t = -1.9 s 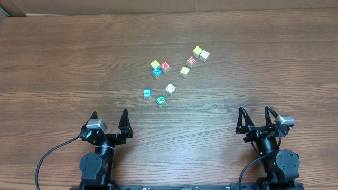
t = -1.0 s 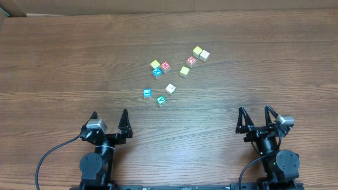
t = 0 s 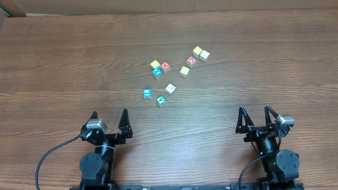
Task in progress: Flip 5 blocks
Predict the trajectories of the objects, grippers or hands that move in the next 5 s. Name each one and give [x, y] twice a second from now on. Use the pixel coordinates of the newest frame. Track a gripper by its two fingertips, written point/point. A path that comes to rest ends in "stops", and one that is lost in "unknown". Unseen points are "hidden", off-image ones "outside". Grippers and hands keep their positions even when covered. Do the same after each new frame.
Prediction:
robot's left gripper: [95, 113]/[120, 110] [102, 113]/[127, 113] [111, 104]/[135, 104] [127, 107]/[151, 104] [138, 105]/[152, 101] [140, 93]/[153, 89] [141, 93]/[152, 90] [142, 94]/[153, 92] [143, 94]/[152, 93] [143, 94]/[152, 93] [146, 95]/[149, 94]
robot's right gripper: [241, 107]/[265, 106] [234, 112]/[256, 108] [226, 102]/[248, 100] [207, 109]/[229, 116] [206, 106]/[226, 112] [205, 105]/[227, 108] [199, 109]/[222, 112] [201, 112]/[224, 115] [200, 114]/[224, 118] stops

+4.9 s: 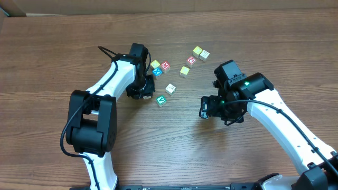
blue letter block: [147, 93] [144, 87] hidden hidden hidden hidden [165, 136] stops
robot's left gripper: [146, 95]/[149, 94] [145, 89]/[148, 88] [151, 104]/[155, 103] [163, 134]/[166, 133] [162, 138]/[165, 138] [161, 138]/[168, 137] [163, 134]/[171, 133] [157, 112]/[169, 110] [160, 101]/[168, 98] [162, 100]/[165, 99] [156, 98]/[160, 97]

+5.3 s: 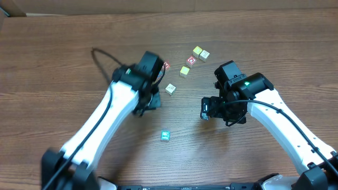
robot's left gripper: [144, 106]/[149, 105] [150, 131]/[154, 131] [149, 135]/[155, 135] [151, 134]/[157, 134] [148, 130]/[155, 128] [152, 124]/[152, 124] [154, 127]/[154, 127] [158, 124]/[158, 124] [149, 122]/[149, 122] [141, 133]/[141, 133] [147, 136]/[147, 136]

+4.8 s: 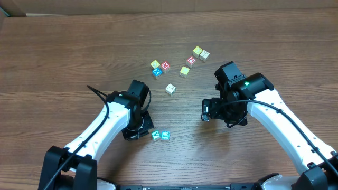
robot's left gripper: [144, 134]/[144, 134] [149, 135]/[149, 135] [151, 131]/[151, 131] [150, 130]/[150, 130] [154, 118]/[154, 118] [158, 120]/[158, 120] [158, 123]/[158, 123] [161, 125]/[161, 125] stops

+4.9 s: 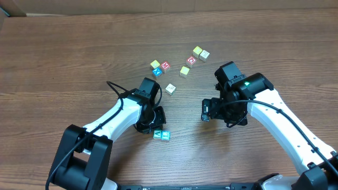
robot's left gripper: [160, 126]/[161, 126] [162, 127]/[162, 127] [162, 126]/[162, 126] [160, 101]/[167, 99] [162, 81]/[178, 82] [165, 89]/[177, 93] [169, 89]/[175, 91] [170, 91]/[173, 91] [159, 95]/[162, 95] [145, 113]/[148, 113] [146, 138]/[149, 138]

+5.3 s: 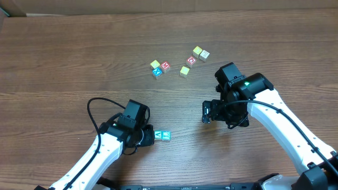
robot's left gripper: [147, 137]/[149, 137] [144, 135]/[149, 134] [145, 135]/[151, 134] [144, 135]/[152, 134] [145, 134]/[153, 133] [145, 131]/[150, 130] [137, 134]/[137, 134] [139, 135]/[139, 135] [143, 135]/[143, 135] [145, 132]/[145, 132] [145, 131]/[146, 131]

